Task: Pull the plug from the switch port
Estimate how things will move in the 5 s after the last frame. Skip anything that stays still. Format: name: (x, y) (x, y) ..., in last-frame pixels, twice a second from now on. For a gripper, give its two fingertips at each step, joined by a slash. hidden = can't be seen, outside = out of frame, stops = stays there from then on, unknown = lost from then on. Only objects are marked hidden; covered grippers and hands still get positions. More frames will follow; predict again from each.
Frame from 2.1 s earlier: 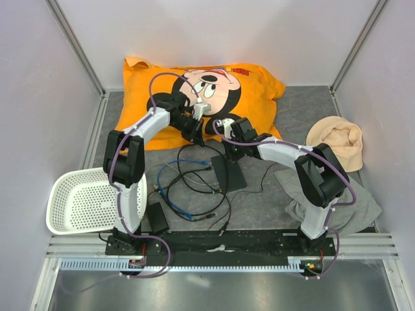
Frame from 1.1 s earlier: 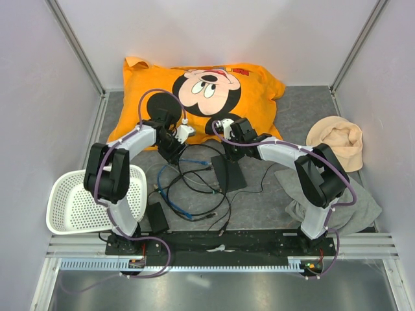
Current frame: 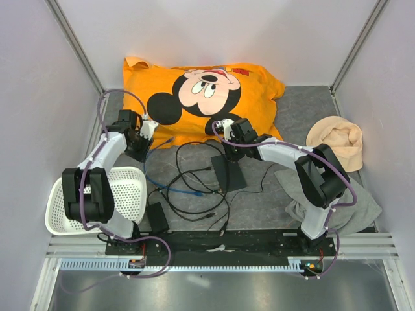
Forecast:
robot's left gripper: (139, 157)/(144, 160) (185, 141)/(190, 145) (204, 163)/(209, 165) (208, 163)/(213, 165) (210, 165)/(213, 166) stops
robot's right gripper: (227, 158)/(227, 158) (231, 159)/(231, 159) (235, 164)/(235, 164) stops

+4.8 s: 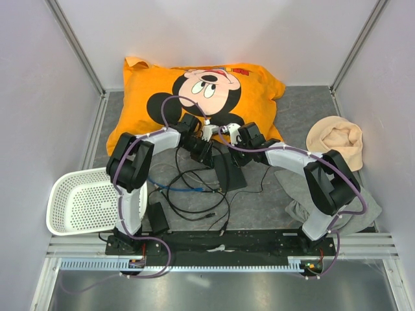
short black ethernet cable: (187, 194) (184, 201) (192, 196) (188, 180) (190, 178) stops
long black ethernet cable: (197, 178) (197, 178) (199, 177) (196, 170) stops
robot's left gripper: (212, 166)/(213, 167) (207, 172)/(208, 172) (203, 169)/(204, 170) (180, 133)/(180, 133) (155, 135)/(157, 137) (171, 125)/(176, 128) (210, 167)/(213, 169) (214, 176)/(217, 178) (215, 179)/(218, 180) (216, 179)/(218, 181) (218, 181)/(218, 181)

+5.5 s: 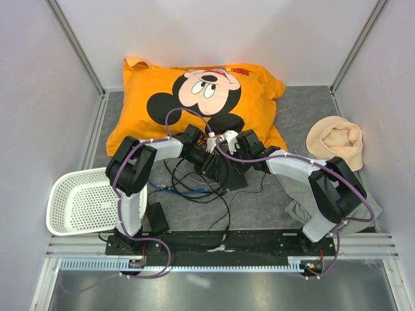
black network switch: (229, 172) (229, 172) (229, 172) (229, 172) (229, 172) (229, 172) (229, 172) (229, 172) (229, 172) (235, 174) (238, 175)
grey ethernet cable: (179, 175) (179, 175) (179, 175) (177, 174) (172, 169) (158, 156) (156, 149) stops
long black ethernet cable: (195, 170) (195, 170) (195, 170) (195, 170) (194, 169) (190, 167) (183, 161) (186, 161) (189, 162) (192, 162) (193, 161)
robot's left gripper: (216, 180)/(218, 181) (218, 183)/(218, 183) (217, 181)/(217, 181) (214, 181)/(214, 181) (209, 172)/(209, 172) (190, 144)/(190, 144) (158, 130)/(163, 133) (191, 148)/(194, 151) (208, 170)/(210, 171) (224, 156)/(226, 157) (214, 156)/(216, 158)
robot's right gripper: (233, 169)/(235, 167) (233, 169)/(235, 167) (232, 169)/(234, 167) (232, 169)/(234, 167) (232, 169)/(234, 167) (232, 169)/(234, 167) (232, 169)/(234, 167) (236, 172)/(238, 170) (244, 178)/(246, 176) (250, 174)/(253, 172) (243, 171)/(245, 170)

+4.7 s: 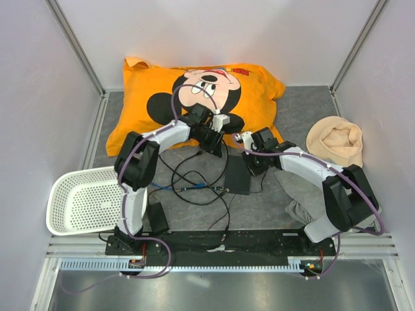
long black ethernet cable: (193, 161) (193, 161) (193, 158) (192, 155) (192, 155) (192, 155) (192, 155) (192, 156) (192, 157) (190, 154) (189, 154)
robot's left gripper: (218, 154)/(221, 155) (221, 170)/(221, 170) (220, 181)/(220, 181) (216, 174)/(219, 176) (219, 184)/(222, 186) (220, 186)/(223, 188) (221, 187)/(222, 188) (221, 187)/(222, 187) (219, 187)/(220, 188) (215, 178)/(215, 178) (200, 166)/(200, 166)
robot's right gripper: (249, 173)/(251, 172) (242, 173)/(245, 171) (244, 177)/(246, 175) (243, 176)/(246, 174) (239, 179)/(243, 177) (238, 183)/(242, 180) (237, 183)/(241, 180) (235, 183)/(239, 180) stops

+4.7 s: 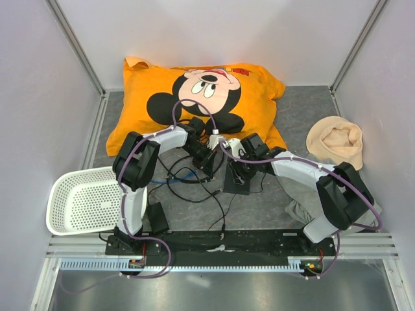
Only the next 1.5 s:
robot's left gripper: (211, 177)/(211, 177) (177, 138)/(177, 138) (171, 126)/(176, 129) (160, 97)/(177, 102)
robot's right gripper: (234, 181)/(238, 178) (235, 180)/(238, 176) (236, 154)/(250, 143) (265, 125)/(286, 119)

